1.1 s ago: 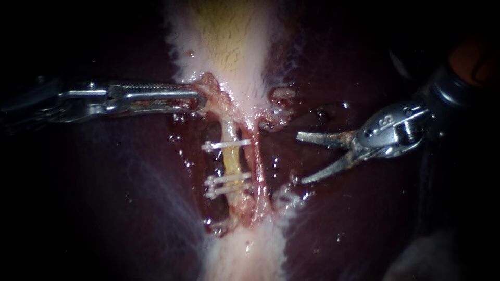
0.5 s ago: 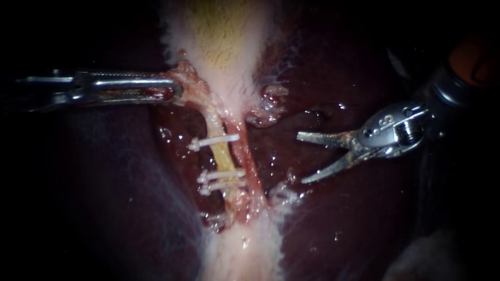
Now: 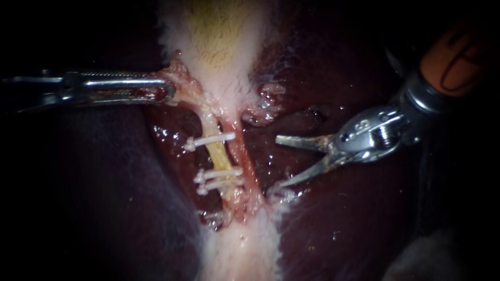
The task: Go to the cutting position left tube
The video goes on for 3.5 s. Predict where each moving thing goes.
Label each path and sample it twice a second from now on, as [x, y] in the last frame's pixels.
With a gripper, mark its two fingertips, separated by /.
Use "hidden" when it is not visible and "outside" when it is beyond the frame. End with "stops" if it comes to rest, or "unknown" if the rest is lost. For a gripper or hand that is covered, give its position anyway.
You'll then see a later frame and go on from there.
yellowish tube with white clips: [219, 155] [218, 156] [217, 156] [215, 155] [214, 156] [212, 158] [207, 164] [202, 170]
right gripper: [276, 140]/[280, 185] [234, 151]/[235, 196] [225, 145]/[223, 186] [218, 142]/[213, 180] [206, 146]/[198, 179] [193, 153]/[186, 182] [176, 163]/[174, 196] [159, 176]/[164, 212]

